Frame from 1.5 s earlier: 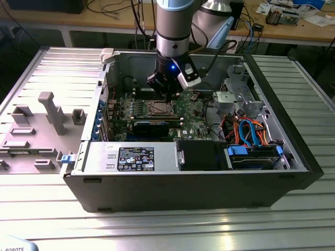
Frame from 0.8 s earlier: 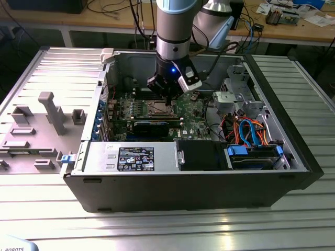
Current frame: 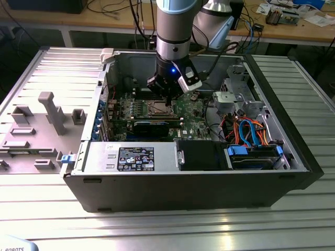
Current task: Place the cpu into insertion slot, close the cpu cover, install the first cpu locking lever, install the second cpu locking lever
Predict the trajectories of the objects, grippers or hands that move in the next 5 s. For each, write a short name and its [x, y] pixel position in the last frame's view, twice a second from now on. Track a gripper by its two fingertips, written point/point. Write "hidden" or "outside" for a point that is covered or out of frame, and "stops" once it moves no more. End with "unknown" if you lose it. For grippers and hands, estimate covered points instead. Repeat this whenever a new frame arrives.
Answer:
gripper: [169, 104]/[168, 104] [168, 104]/[168, 104] [167, 104]/[167, 104] [167, 106]/[167, 106] [166, 108]/[166, 108] [165, 110]/[165, 110] [161, 110]/[161, 110] [157, 111]/[156, 111] [156, 112]/[156, 112] [156, 113]/[156, 113] [153, 113]/[153, 113]

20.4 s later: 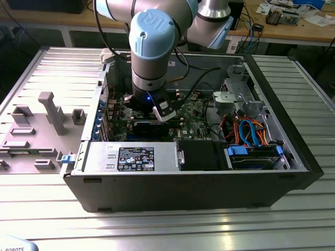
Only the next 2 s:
gripper: [147, 115]/[147, 115] [147, 115]/[147, 115] [147, 112]/[147, 112] [147, 107]/[146, 107] [147, 107]/[147, 107]

